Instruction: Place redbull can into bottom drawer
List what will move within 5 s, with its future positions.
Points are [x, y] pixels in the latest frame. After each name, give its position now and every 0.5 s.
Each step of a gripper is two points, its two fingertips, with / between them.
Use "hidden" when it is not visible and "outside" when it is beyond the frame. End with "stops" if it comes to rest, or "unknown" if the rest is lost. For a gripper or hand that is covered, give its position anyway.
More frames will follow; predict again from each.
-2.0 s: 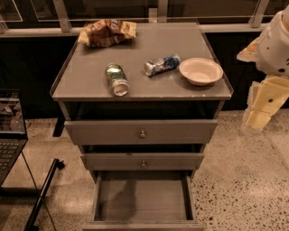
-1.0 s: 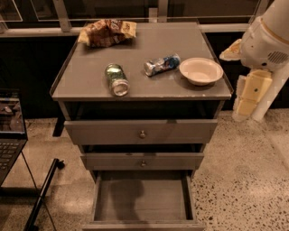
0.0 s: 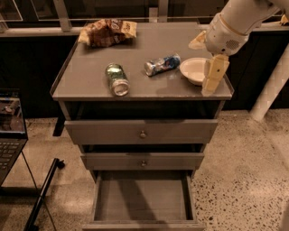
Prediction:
robot gripper with yellow fingers: [190, 46]/[206, 93] [179, 43]/[194, 90] [181, 43]/[195, 91] [177, 45]/[192, 90] [168, 42]/[185, 86] [160, 41]/[178, 83] [154, 42]/[173, 83] [148, 46]/[166, 85] [146, 52]/[160, 82] [147, 59]/[155, 77] [147, 60]/[153, 75]

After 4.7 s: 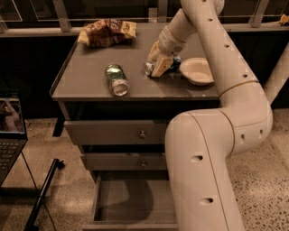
blue and silver Red Bull can: [163, 66] [162, 65] [159, 65] [158, 62] [157, 58] [159, 51] [166, 48] [170, 48] [167, 50] [165, 55] [164, 69]
robot gripper with yellow fingers: [148, 61]/[154, 76] [147, 60]/[153, 74] [144, 59]/[150, 74] [143, 55]/[149, 71] [142, 48]/[149, 67] [145, 39]/[151, 62] [152, 34]/[157, 60] [157, 33]/[161, 62] [154, 34]/[158, 63] [151, 40]/[154, 70] [152, 53]/[152, 83]

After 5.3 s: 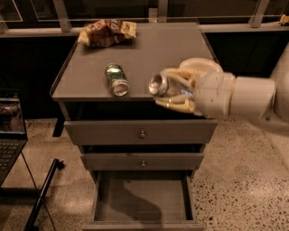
blue and silver Red Bull can: [172, 89] [178, 128] [182, 155] [181, 160] [179, 172] [175, 185] [169, 192] [165, 196] [163, 198] [161, 200] [161, 201]
robot gripper with yellow fingers: [161, 73]/[156, 101] [169, 114]/[162, 137] [174, 142]/[168, 162] [174, 148]/[168, 166] [174, 160]/[166, 176] [172, 173]/[163, 187] [166, 180]/[158, 193] [163, 183]/[155, 196] [161, 185]/[153, 197] [158, 188]/[151, 199] [158, 189]/[151, 199]

